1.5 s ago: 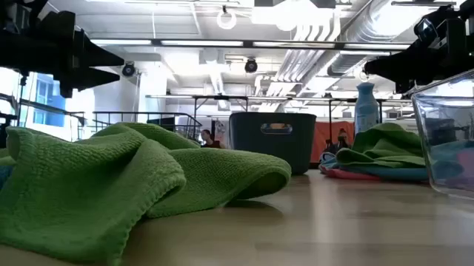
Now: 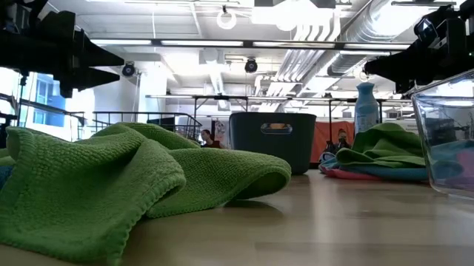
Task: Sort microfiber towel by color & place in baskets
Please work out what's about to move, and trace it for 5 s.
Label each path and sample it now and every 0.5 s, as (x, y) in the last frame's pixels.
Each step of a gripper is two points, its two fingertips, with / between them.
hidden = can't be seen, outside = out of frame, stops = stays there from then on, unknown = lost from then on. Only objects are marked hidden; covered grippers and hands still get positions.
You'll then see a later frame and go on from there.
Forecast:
robot's left gripper: (121, 77)/(125, 64) (121, 77)/(125, 64) (121, 77)/(125, 64) (121, 77)/(125, 64) (122, 76)/(125, 60) (123, 74)/(125, 52) (123, 61)/(124, 37) (122, 43)/(122, 42) (72, 99)/(73, 96) (55, 140)/(62, 145) (52, 166)/(62, 174)

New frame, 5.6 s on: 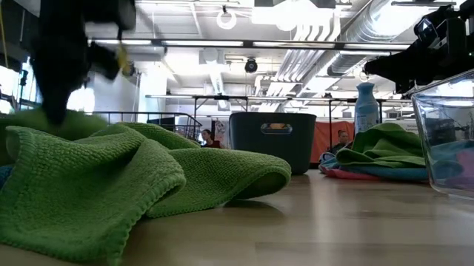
green microfiber towel: (50, 139) (139, 44) (160, 54) (151, 88) (137, 116) (132, 137) hidden hidden hidden hidden hidden
robot's left gripper: (60, 118)/(60, 118) (138, 10)/(138, 10) (158, 26)/(158, 26) (149, 72)/(149, 72) (132, 100)/(133, 100) (124, 101)/(135, 99) (136, 88)/(149, 81) (168, 39)/(167, 13) (163, 23)/outside (162, 112)/(134, 107) (153, 137)/(133, 139)

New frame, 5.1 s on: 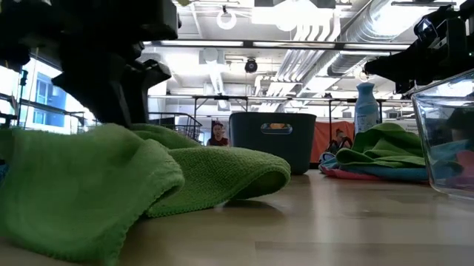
green microfiber towel: (126, 188) (147, 95) (150, 97) (153, 99) (156, 100) (141, 127) (139, 136) (141, 139) stops
robot's left gripper: (143, 141)/(133, 142) (163, 10)/(162, 8) outside (145, 15)/(145, 15) (149, 69)/(149, 69) (130, 108)/(130, 108) (123, 122)/(123, 122) (130, 126)/(134, 126) (145, 98)/(159, 94) (166, 55)/(176, 34) (175, 22)/outside

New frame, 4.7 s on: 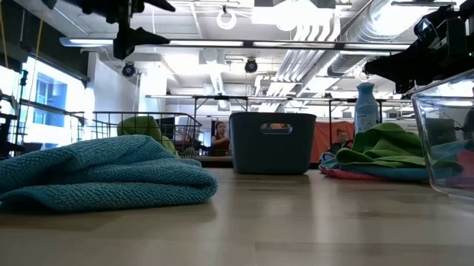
robot's left gripper: (171, 42)/(175, 13) (174, 18)/outside (179, 18)/outside (179, 20)/outside (165, 3)/outside outside outside outside outside outside outside
robot's right gripper: (365, 68)/(365, 68) (364, 69)/(364, 69) (363, 68)/(363, 68) outside (358, 26)/(359, 37) (368, 105)/(383, 113) (376, 114)/(391, 112) (376, 134)/(390, 130) (378, 133)/(379, 133) (366, 80)/(366, 80) (379, 104)/(393, 103)

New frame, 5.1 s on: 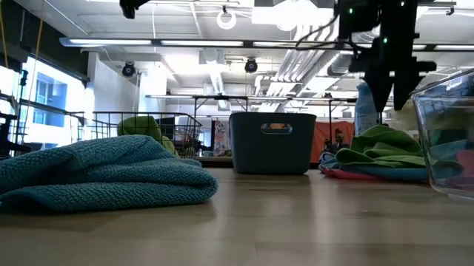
green microfiber towel: (384, 149) (384, 149) (384, 149) (352, 110) (304, 85) (246, 70) (209, 49) (213, 50) (145, 66) (136, 58) (141, 70)
robot's left gripper: outside outside outside outside outside outside outside outside (174, 11)/(174, 11) (147, 23)/(147, 23) (153, 44)/(153, 44)
robot's right gripper: (379, 113)/(396, 111) (367, 131)/(386, 129) (379, 133)/(381, 133) (339, 42)/(340, 43) outside outside outside outside outside outside outside

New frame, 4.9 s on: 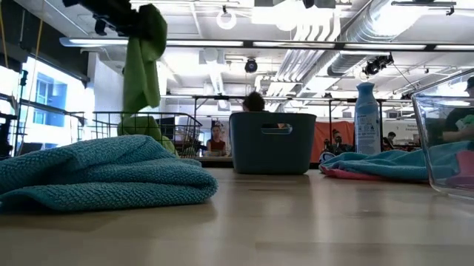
green microfiber towel: (142, 65) (135, 91) (127, 116) (121, 137) stops
blue microfiber towel: (100, 177) (100, 177) (100, 177) (100, 177) (100, 177) (100, 177) (100, 177) (100, 177) (99, 177) (103, 171) (135, 121)
robot's left gripper: (151, 38)/(151, 38) (145, 87)/(145, 87) (142, 119)/(143, 119) (131, 141)/(131, 141) (138, 135)/(148, 133) (138, 116)/(155, 113) (153, 69)/(167, 56) (135, 38)/(116, 11) (136, 131)/(101, 133) (140, 172)/(103, 182) (139, 184)/(137, 185)
robot's right gripper: outside outside outside outside/(273, 8) outside/(275, 13) outside/(276, 13) outside/(276, 14) outside/(278, 17) outside/(278, 8) stops

